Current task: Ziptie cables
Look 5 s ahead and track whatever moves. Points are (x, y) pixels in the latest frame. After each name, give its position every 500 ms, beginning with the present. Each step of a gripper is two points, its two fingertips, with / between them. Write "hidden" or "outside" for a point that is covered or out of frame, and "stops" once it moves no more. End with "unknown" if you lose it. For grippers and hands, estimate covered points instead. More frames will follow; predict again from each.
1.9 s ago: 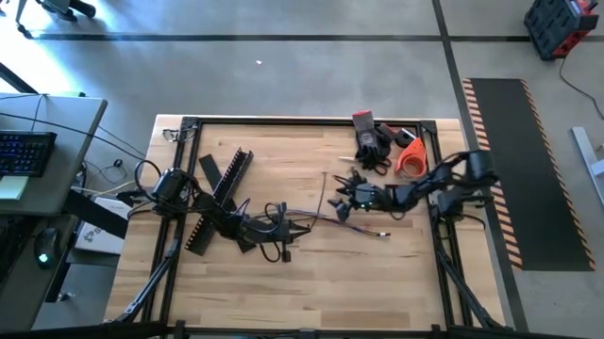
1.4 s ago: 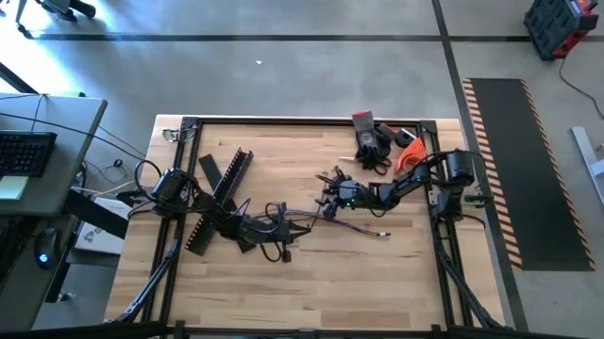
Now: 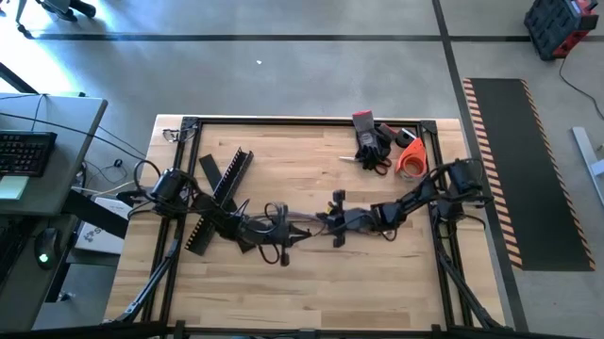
black zip tie: (321, 228) (319, 230) (317, 233) (316, 234) (316, 234) (316, 234) (316, 234) (315, 234) (313, 233) (309, 233) (307, 233)

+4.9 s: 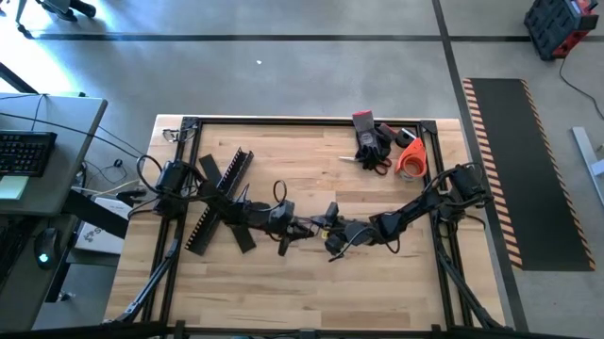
black zip tie: (308, 233) (306, 233) (307, 231) (312, 226) (316, 219) (324, 214) (331, 216) (327, 219) stops
robot's left gripper: (314, 234)/(314, 234) (313, 234)/(313, 234) (313, 235)/(313, 235) (313, 233)/(313, 233) (320, 220)/(320, 220) (337, 221)/(337, 221) (339, 227)/(339, 227) (337, 230)/(337, 230) (338, 228)/(339, 232) (323, 222)/(323, 232) (304, 222)/(303, 232)
robot's right gripper: (310, 220)/(310, 220) (310, 224)/(310, 224) (312, 226)/(312, 226) (327, 226)/(325, 213) (339, 230)/(340, 213) (346, 227)/(350, 211) (347, 228)/(354, 215) (344, 230)/(346, 226) (345, 226)/(345, 226) (348, 221)/(348, 221) (344, 209)/(344, 209)

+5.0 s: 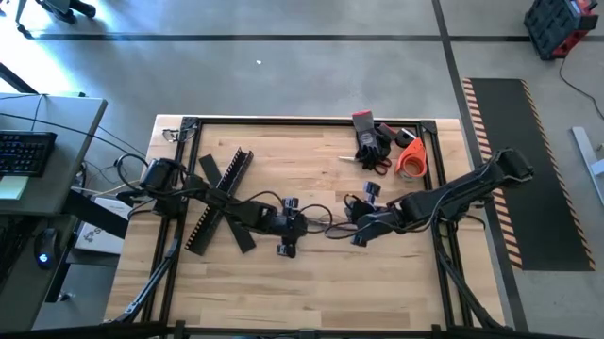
multicolored wire bundle: (318, 224) (315, 224) (315, 229) (313, 234) (311, 237) (310, 237) (310, 237) (310, 237) (309, 235) (309, 233) (310, 224)
robot's left gripper: (304, 222)/(303, 232) (294, 227)/(294, 233) (294, 240)/(294, 240) (301, 238)/(301, 241) (325, 223)/(324, 230) (331, 221)/(330, 228) (335, 219)/(335, 219) (335, 220)/(335, 223) (332, 211)/(331, 220) (331, 217)/(331, 217) (330, 212)/(330, 212)
robot's right gripper: (344, 209)/(344, 209) (355, 232)/(355, 232) (364, 232)/(365, 229) (356, 204)/(357, 200) (352, 235)/(351, 226) (350, 232)/(351, 223) (346, 231)/(347, 223) (345, 231)/(347, 222) (345, 230)/(347, 221) (344, 229)/(346, 220) (348, 223)/(351, 214)

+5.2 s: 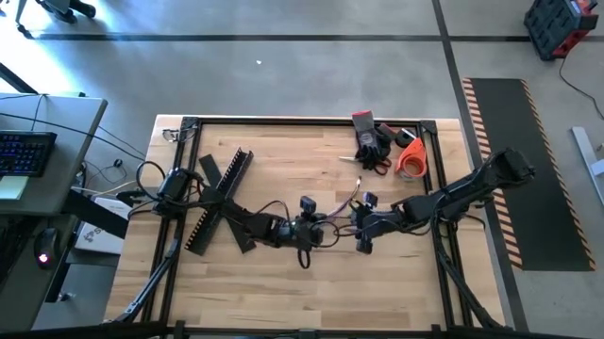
black zip tie: (335, 218) (335, 219) (334, 221) (335, 220) (339, 218) (343, 223) (348, 227) (352, 229) stops
robot's left gripper: (326, 215)/(326, 215) (323, 216)/(323, 216) (325, 217)/(325, 217) (334, 223)/(333, 227) (343, 219)/(341, 228) (342, 223)/(342, 225) (333, 220)/(333, 220) (328, 216)/(328, 216) stops
robot's right gripper: (345, 229)/(346, 218) (338, 224)/(339, 215) (334, 224)/(335, 219) (340, 227)/(340, 226) (342, 223)/(342, 223) (342, 226)/(342, 226) (351, 232)/(351, 232) (387, 249)/(387, 249) (393, 248)/(393, 248) (345, 234)/(347, 223) (344, 226)/(344, 221)

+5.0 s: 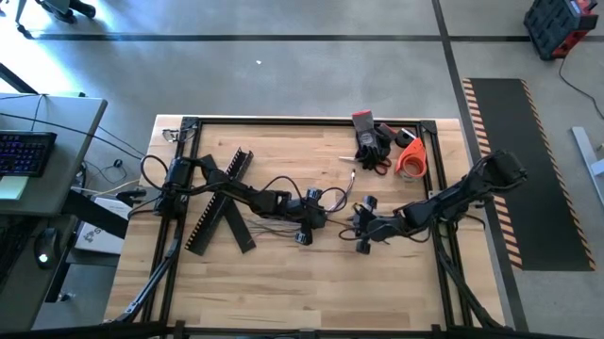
robot's right gripper: (344, 226)/(344, 221) (344, 232)/(345, 220) (343, 226)/(344, 224) (346, 230)/(346, 230) (366, 235)/(366, 235) (376, 226)/(376, 226) (374, 188)/(374, 187) (345, 229)/(345, 215) (327, 233)/(328, 221) (327, 228)/(327, 223) (326, 224)/(327, 223)

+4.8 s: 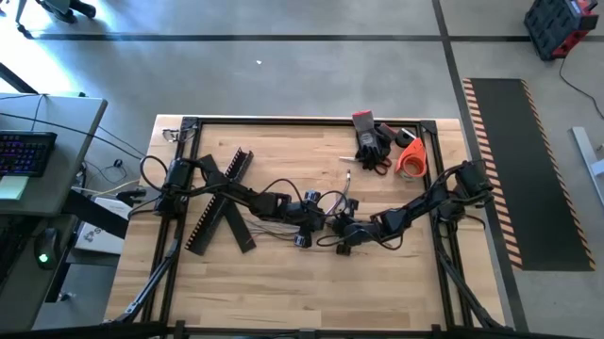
robot's right gripper: (327, 224)/(327, 222) (324, 226)/(325, 221) (329, 221)/(329, 221) (338, 229)/(338, 229) (333, 229)/(334, 223) (328, 230)/(330, 221) (326, 226)/(328, 221) (327, 226)/(327, 226) (334, 225)/(334, 225) (329, 223)/(330, 217) (325, 225)/(326, 218)

